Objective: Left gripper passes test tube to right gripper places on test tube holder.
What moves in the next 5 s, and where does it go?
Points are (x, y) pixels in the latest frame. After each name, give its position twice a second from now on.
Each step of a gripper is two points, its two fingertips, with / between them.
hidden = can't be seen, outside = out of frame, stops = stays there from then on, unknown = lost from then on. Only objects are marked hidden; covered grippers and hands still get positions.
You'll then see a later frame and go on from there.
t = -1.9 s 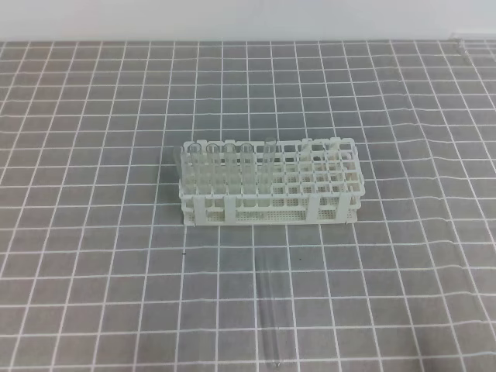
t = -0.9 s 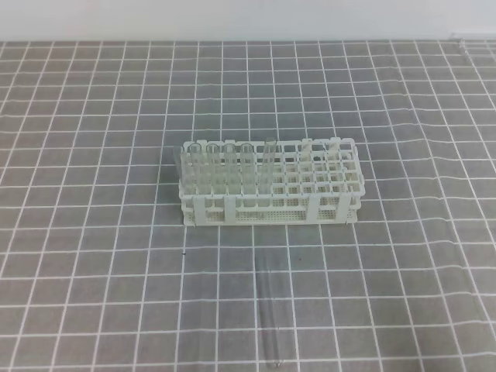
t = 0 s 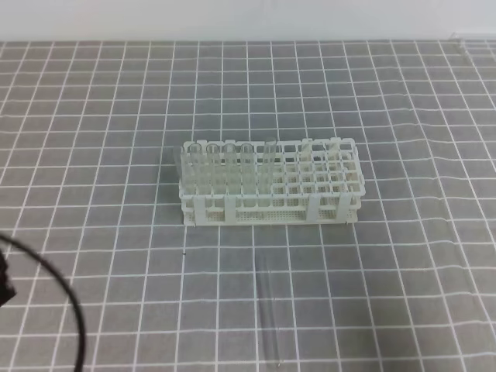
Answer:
clear glass test tube: (268, 309) (268, 309) (268, 309) (268, 309) (268, 309) (268, 309) (268, 309) (268, 309) (274, 248) (228, 235) (211, 219)
left gripper: outside (157, 254)/(157, 268) (208, 277)/(198, 283) (273, 306)/(250, 302) (295, 324)/(267, 316) (290, 333)/(260, 325) (285, 343)/(253, 334) (265, 352)/(252, 343) (260, 288)/(248, 284) (217, 273)/(226, 279) (205, 259)/(222, 269)
right gripper: outside (480, 308)/(483, 293) (479, 313)/(482, 297) (478, 319)/(482, 303) (478, 321)/(481, 305) (478, 321)/(481, 305) (477, 320)/(481, 305) (477, 320)/(481, 304) (473, 335)/(475, 318) (406, 285)/(409, 268) (292, 252)/(295, 236)

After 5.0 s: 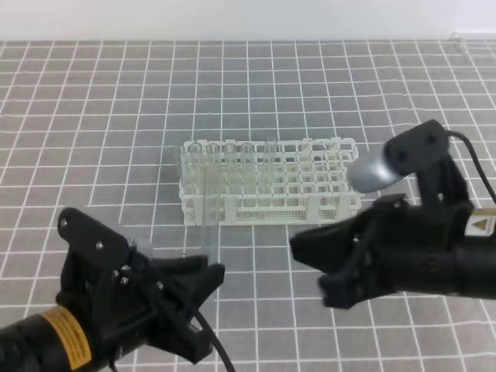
clear glass test tube: (211, 219) (212, 213) (213, 216) (229, 225) (232, 226) (233, 225) (243, 223) (277, 218) (300, 218) (307, 226) (313, 230)
left gripper: (205, 259)/(222, 269) (209, 247)/(226, 259) (214, 244)/(231, 256) (223, 251)/(239, 264) (224, 253)/(240, 265) (225, 252)/(241, 265) (217, 252)/(231, 267) (158, 258)/(170, 274) (113, 283)/(124, 299) (88, 335)/(100, 350) (78, 356)/(90, 370)
right gripper: (292, 252)/(295, 236) (281, 229)/(288, 212) (243, 219)/(290, 183) (200, 203)/(249, 169) (190, 197)/(237, 166) (192, 195)/(227, 170) (208, 188)/(225, 177) (241, 183)/(258, 172) (264, 183)/(282, 172) (274, 191)/(291, 180) (281, 194)/(298, 183)

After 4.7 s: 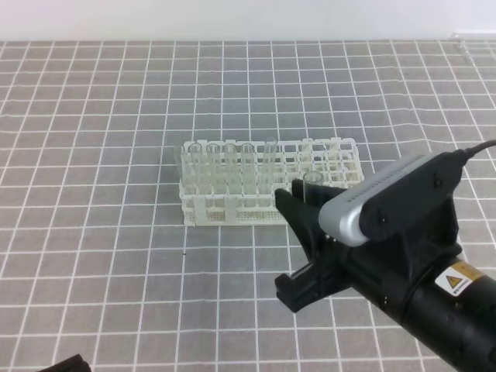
clear glass test tube: (310, 229) (315, 231) (321, 233) (316, 199) (309, 155) (302, 128) (295, 126) (288, 133) (283, 143) (282, 144) (282, 153)
right gripper: (277, 194)/(295, 183) (283, 195)/(301, 183) (288, 196)/(306, 184) (287, 163)/(304, 152) (284, 121)/(299, 112) (279, 94)/(294, 87) (271, 92)/(286, 85) (264, 101)/(278, 94) (261, 112)/(274, 105) (260, 114)/(274, 106) (261, 111)/(281, 101)

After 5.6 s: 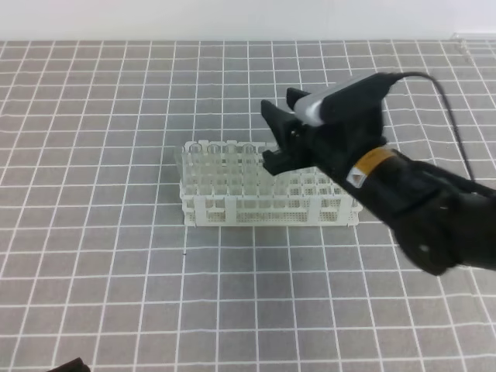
left gripper: (78, 359)/(90, 370) (78, 359)/(90, 370) (78, 359)/(90, 370) (78, 359)/(90, 370) (78, 359)/(90, 370) (78, 359)/(90, 370) (77, 360)/(88, 370) (76, 362)/(86, 370) (46, 340)/(57, 349) outside outside
right gripper: (263, 104)/(290, 91) (396, 130)/(406, 115) outside outside outside outside outside outside outside outside outside

